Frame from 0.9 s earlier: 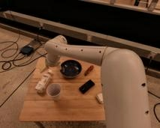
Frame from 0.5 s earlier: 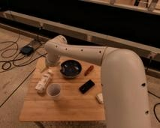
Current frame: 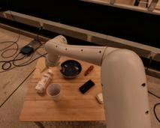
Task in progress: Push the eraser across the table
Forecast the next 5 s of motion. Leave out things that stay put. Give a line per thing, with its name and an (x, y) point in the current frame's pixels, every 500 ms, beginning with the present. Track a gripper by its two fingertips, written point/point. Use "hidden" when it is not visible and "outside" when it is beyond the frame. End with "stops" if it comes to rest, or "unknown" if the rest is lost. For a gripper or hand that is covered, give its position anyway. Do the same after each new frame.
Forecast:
robot's right gripper: (58, 71)/(41, 75) (58, 71)/(41, 75) (58, 71)/(41, 75) (58, 71)/(41, 75) (58, 71)/(41, 75) (60, 71)/(43, 74) (72, 71)/(56, 73) (79, 78)/(64, 80) (84, 84)/(68, 87) (82, 91)/(66, 95) (79, 94)/(63, 97)

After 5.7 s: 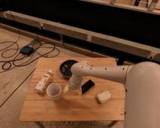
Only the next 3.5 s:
black rectangular eraser: (87, 87) (90, 85) (94, 82) (98, 80) (102, 78) (105, 75) (108, 72) (109, 70)
robot's right gripper: (78, 95)/(62, 98) (81, 94)/(66, 96) (85, 90)/(70, 92) (90, 87)/(76, 88) (95, 85)/(80, 86) (99, 83)/(85, 84) (102, 79)/(89, 80) (103, 75)/(90, 77)

